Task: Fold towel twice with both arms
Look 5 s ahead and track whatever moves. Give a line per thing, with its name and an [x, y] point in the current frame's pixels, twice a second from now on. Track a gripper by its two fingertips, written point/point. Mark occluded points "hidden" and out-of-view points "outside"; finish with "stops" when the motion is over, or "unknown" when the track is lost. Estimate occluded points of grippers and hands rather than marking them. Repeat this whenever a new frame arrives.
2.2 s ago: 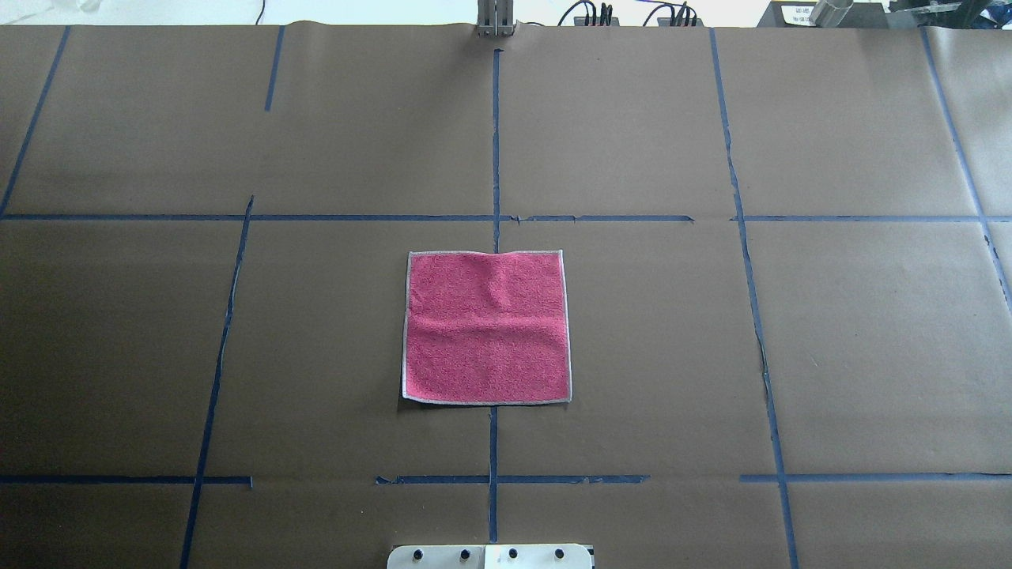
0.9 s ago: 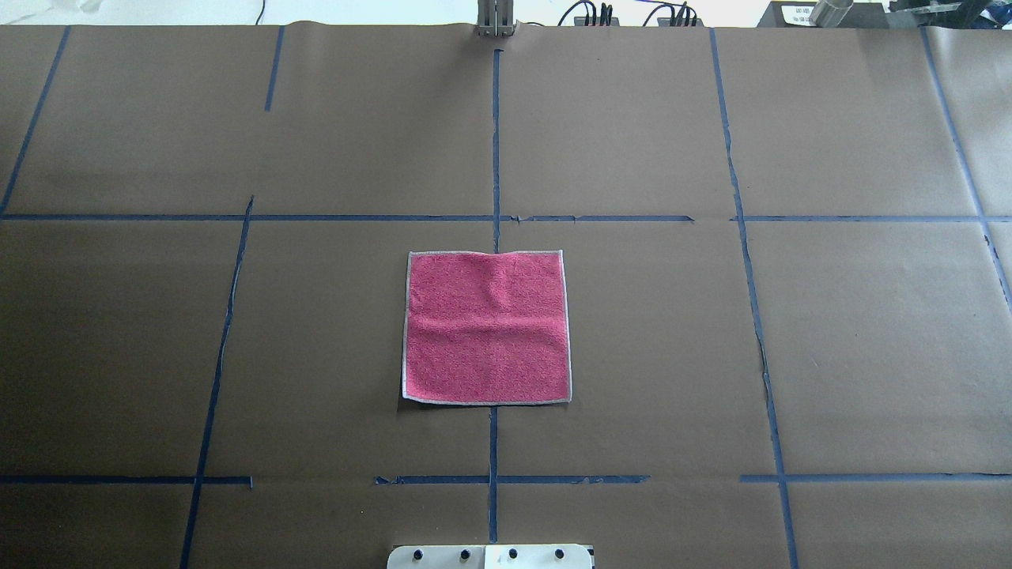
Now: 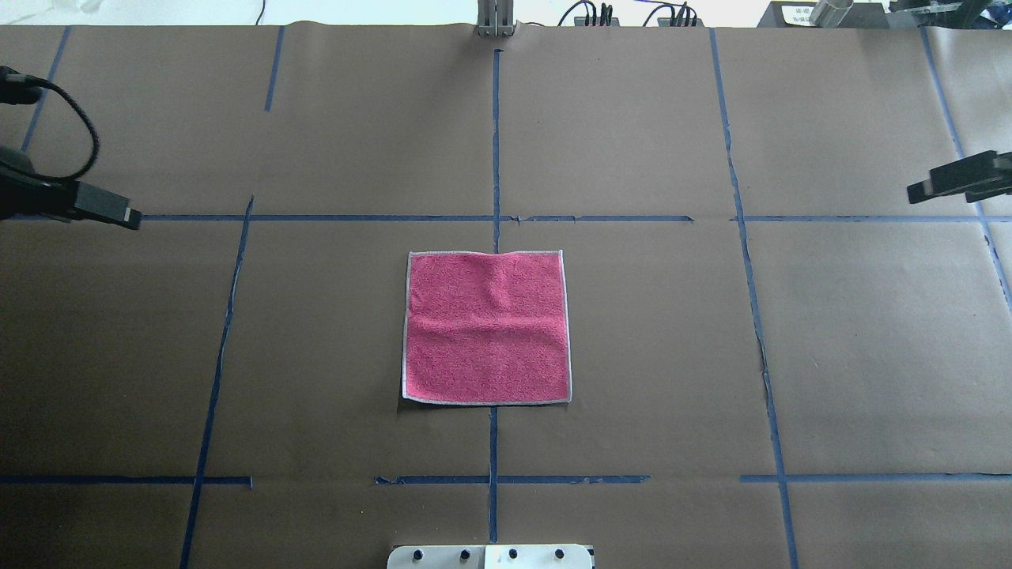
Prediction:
robot's left gripper: [76, 216]/[140, 223] [259, 306]/[323, 303] [332, 369]/[396, 359] [373, 388]/[421, 371] [386, 392]/[420, 378] [388, 393]/[418, 381] [393, 399]/[415, 390] [401, 405]/[413, 400] stops
robot's right gripper: [904, 200]/[958, 199] [741, 263]/[800, 266] [645, 326]/[702, 335] [582, 356]/[635, 371] [574, 364]/[628, 380] [573, 365]/[627, 381] [571, 365]/[626, 380] [569, 371]/[622, 386] [567, 374]/[613, 388] [563, 375]/[593, 386] [559, 378]/[585, 388]

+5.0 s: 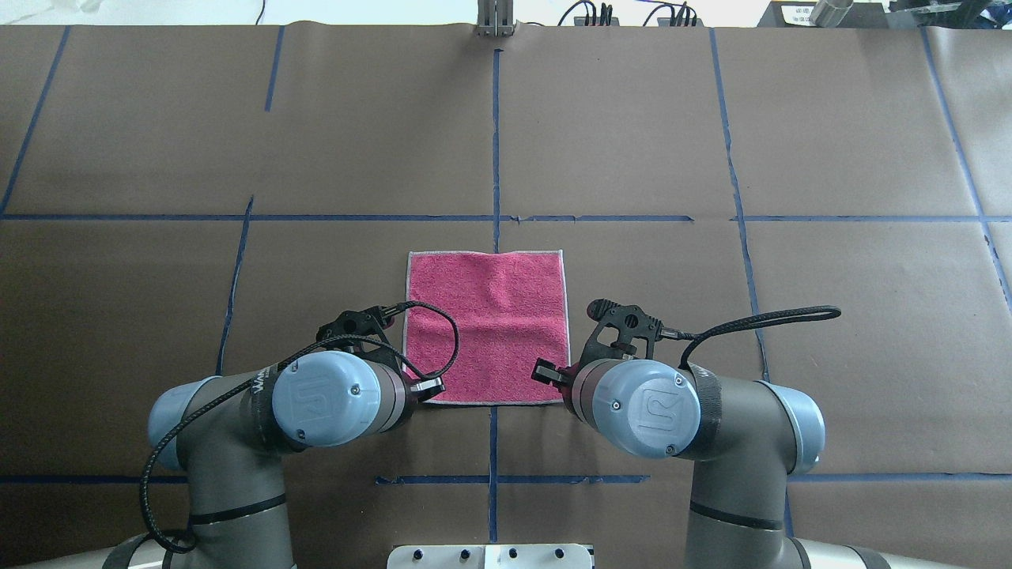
pink and grey towel: [487, 327] [487, 327] [487, 327] [487, 327] [487, 327] [487, 327] [487, 327] [487, 327] [491, 341] stops
robot's left gripper: [406, 399]/[407, 399] [408, 398]/[408, 398] [408, 398]/[408, 398] [407, 399]/[408, 398] [407, 399]/[407, 399] [406, 399]/[407, 398] [406, 399]/[407, 398] [407, 398]/[408, 397] [408, 394]/[409, 394] [397, 393]/[398, 393] [402, 360]/[402, 360]
robot's right gripper: [558, 378]/[584, 388] [557, 387]/[585, 397] [558, 390]/[582, 399] [560, 391]/[580, 399] [561, 391]/[574, 396] [562, 391]/[576, 397] [562, 391]/[574, 396] [563, 388]/[563, 388] [568, 380]/[568, 380] [576, 381]/[576, 381] [579, 378]/[579, 378]

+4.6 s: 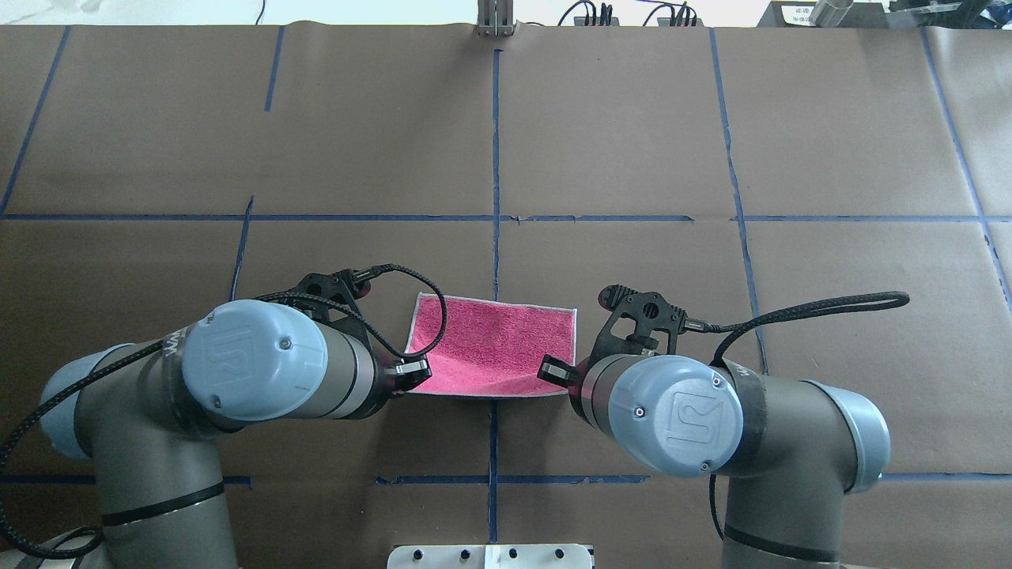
pink and grey towel: [492, 348] [492, 345] [492, 340] [492, 326] [492, 318] stops
robot's left gripper: [395, 388]/[396, 387] [407, 349]/[408, 349] [418, 319]/[419, 319] [412, 282]/[418, 281] [388, 262]/[432, 256] [353, 286]/[414, 284] [375, 330]/[429, 321] [386, 338]/[427, 327] [388, 344]/[427, 333] [395, 350]/[429, 341] [411, 346]/[416, 345]
robot's right gripper: [578, 381]/[578, 381] [577, 374]/[577, 374] [573, 346]/[573, 346] [580, 304]/[585, 305] [561, 263]/[604, 274] [593, 239]/[654, 245] [690, 225]/[752, 222] [762, 221]/[823, 212] [769, 221]/[830, 212] stops

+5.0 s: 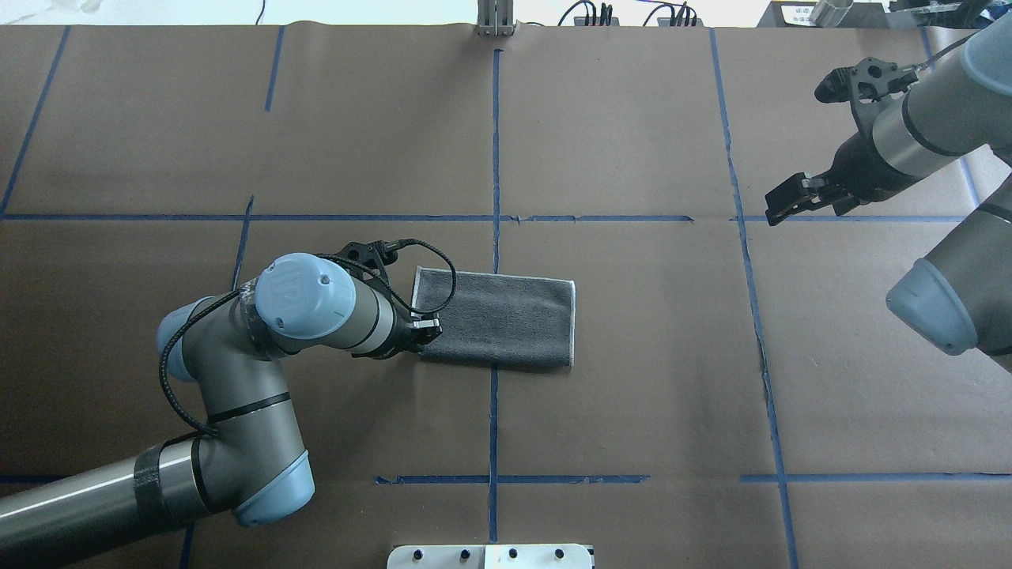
pink and grey towel: [492, 318] [499, 319] [519, 321] [528, 322] [537, 322] stops
robot's left gripper: [411, 347]/[416, 345] [432, 334]/[433, 334] [490, 325]/[491, 325] [537, 338]/[538, 337] [553, 343]/[554, 343] [525, 321]/[571, 316] [353, 273]/[420, 282] [112, 224]/[176, 251] outside outside outside
robot's right gripper: [771, 220]/[832, 211] [775, 223]/[836, 214] [778, 226]/[840, 217] [782, 227]/[844, 219] [785, 229]/[846, 221] [786, 228]/[848, 220] [833, 228]/[896, 217] [998, 232]/outside outside outside outside

